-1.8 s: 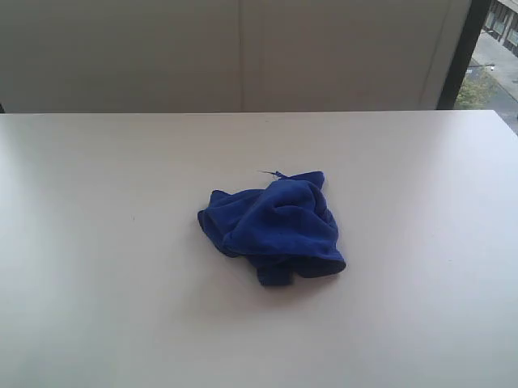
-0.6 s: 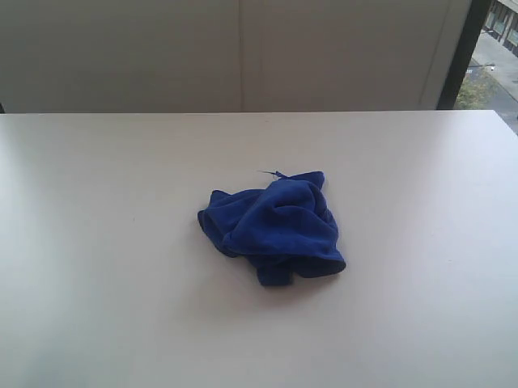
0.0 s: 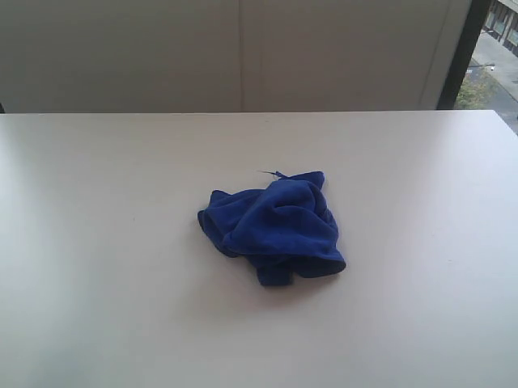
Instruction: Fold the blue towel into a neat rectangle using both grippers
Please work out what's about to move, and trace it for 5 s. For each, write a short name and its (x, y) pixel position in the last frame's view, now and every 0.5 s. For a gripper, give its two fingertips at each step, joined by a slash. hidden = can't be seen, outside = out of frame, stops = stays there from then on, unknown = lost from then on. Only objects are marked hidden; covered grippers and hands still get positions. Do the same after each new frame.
robot's left gripper: outside outside outside outside (77, 186)/(79, 188) (112, 202)/(114, 205) (137, 210)/(141, 215) (200, 227)/(215, 252) (225, 216)/(241, 237) (242, 201)/(258, 223) (250, 203)/(265, 225)

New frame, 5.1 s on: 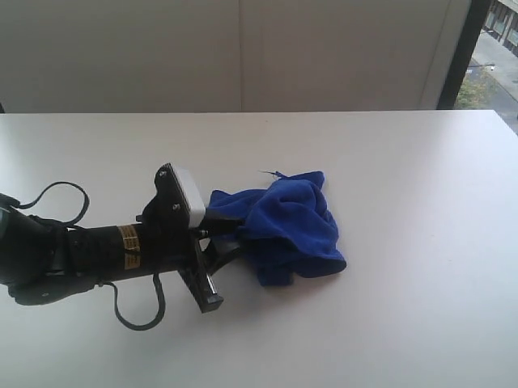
blue towel: (278, 226) (280, 226) (262, 215) (236, 203) (197, 200) (159, 196) (137, 198) (133, 201) (136, 201) (122, 199) (194, 195)
robot's left gripper: (251, 204)/(266, 227) (266, 202)/(270, 208) (254, 125)/(257, 129) (208, 82)/(212, 87) (156, 32)/(161, 39) (108, 37)/(112, 45) (73, 51)/(77, 58) (74, 52)/(79, 59) (81, 52)/(86, 58) (64, 60)/(68, 67) (68, 111)/(72, 117)
robot's right gripper: outside outside outside outside outside (322, 262)/(323, 261) (204, 287)/(228, 258) (202, 307)/(224, 281) (208, 301)/(221, 286) (251, 270)/(251, 269) (371, 94)/(371, 93)

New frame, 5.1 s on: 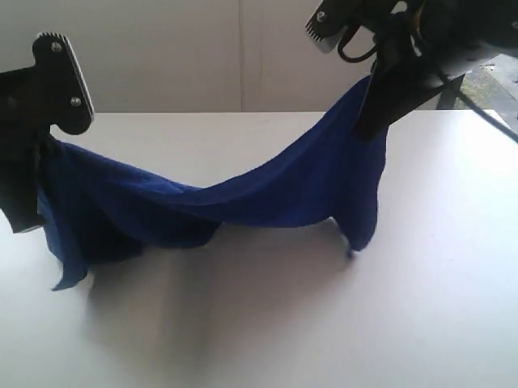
blue towel: (213, 195) (253, 193) (256, 181) (261, 246) (254, 263) (244, 266) (261, 281) (282, 241) (292, 234) (290, 235) (287, 236)
robot's left gripper: (69, 125)/(73, 131) (58, 144)/(61, 151) (41, 173)/(42, 180) (1, 180)/(1, 190) outside outside (134, 165)/(134, 171) (165, 131)/(166, 136) (150, 104)/(171, 148) (124, 90)/(154, 135) (120, 155)/(154, 186)
robot's right gripper: (384, 78)/(384, 77) (428, 34)/(429, 33) (473, 1)/outside outside outside outside (476, 140)/(477, 139) (455, 138)/(455, 137) (449, 159)/(450, 159) (443, 161)/(487, 127) (437, 118)/(495, 79)

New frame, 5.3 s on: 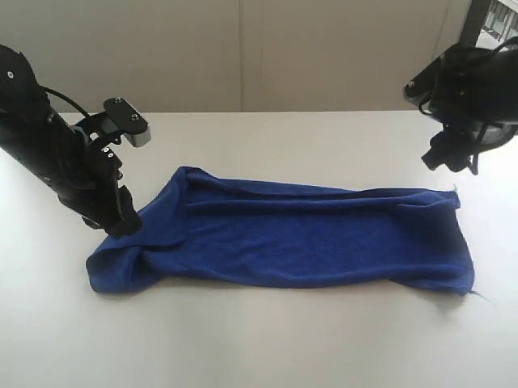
blue towel: (285, 237) (285, 237) (285, 236) (286, 235) (277, 237) (268, 241) stops
robot's left gripper: (132, 188)/(152, 204) (141, 198)/(143, 200) (161, 236)/(163, 237) (135, 264)/(136, 265) (72, 276)/(73, 279) (56, 239)/(57, 242) (132, 235)/(133, 237) (154, 223)/(163, 234) (164, 224)/(171, 244) (165, 230)/(170, 245) (167, 229)/(167, 232)
robot's right gripper: (461, 152)/(515, 115) (366, 177)/(374, 172) (341, 253)/(341, 253) (375, 256)/(375, 256) (391, 241)/(391, 241) (392, 236)/(393, 236) (383, 206)/(383, 205) (307, 199)/(308, 199) (249, 238)/(249, 238) (251, 261)/(252, 261) (253, 262)/(253, 262)

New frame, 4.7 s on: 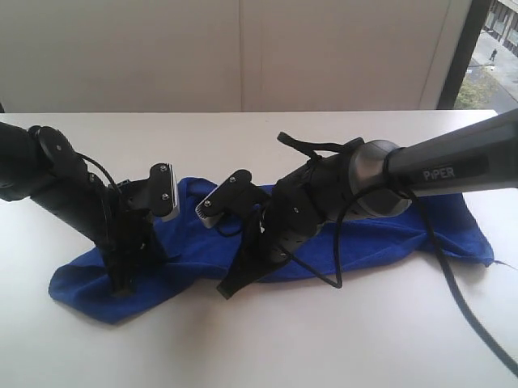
blue towel: (268, 241) (267, 240) (261, 239) (252, 240) (244, 240) (245, 242) (245, 242) (245, 242) (245, 242) (245, 242) (204, 261)
robot's left gripper: (166, 234)/(168, 240) (165, 213)/(166, 215) (139, 156)/(141, 159) (89, 146)/(91, 148) (43, 135)/(72, 153) (97, 138)/(112, 148) (216, 204)/(219, 206) (149, 159)/(151, 160) (166, 249)/(167, 250) (173, 257)/(175, 259) (95, 283)/(96, 286)
robot's right gripper: (251, 261)/(251, 261) (253, 263)/(253, 263) (253, 263)/(253, 263) (255, 266)/(255, 266) (260, 272)/(260, 272) (269, 233)/(269, 233) (439, 231)/(441, 230) (437, 223)/(443, 219) (438, 226)/(444, 222) (443, 220)/(448, 216) (435, 224)/(440, 220)

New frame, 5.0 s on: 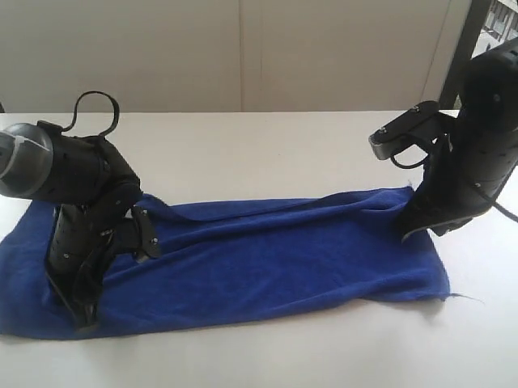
blue towel: (202, 263) (189, 269) (189, 269) (193, 270) (196, 271) (202, 272) (209, 272) (210, 272) (210, 272) (213, 274) (214, 275)
robot's left gripper: (91, 286)/(93, 289) (113, 243)/(115, 245) (150, 244)/(152, 246) (150, 253)/(152, 255) (150, 256)/(152, 258) (150, 256)/(152, 258) (150, 256)/(152, 258) (152, 256)/(154, 258) (149, 214)/(151, 215) (66, 287)/(69, 290) (55, 312)/(58, 314)
robot's right gripper: (433, 225)/(439, 222) (408, 254)/(415, 248) (420, 317)/(425, 287) (417, 302)/(418, 276) (418, 302)/(418, 300) (448, 328)/(448, 328) (475, 348)/(475, 348) (474, 325)/(476, 282) (416, 241)/(417, 240) (426, 297)/(427, 296) (459, 263)/(459, 263)

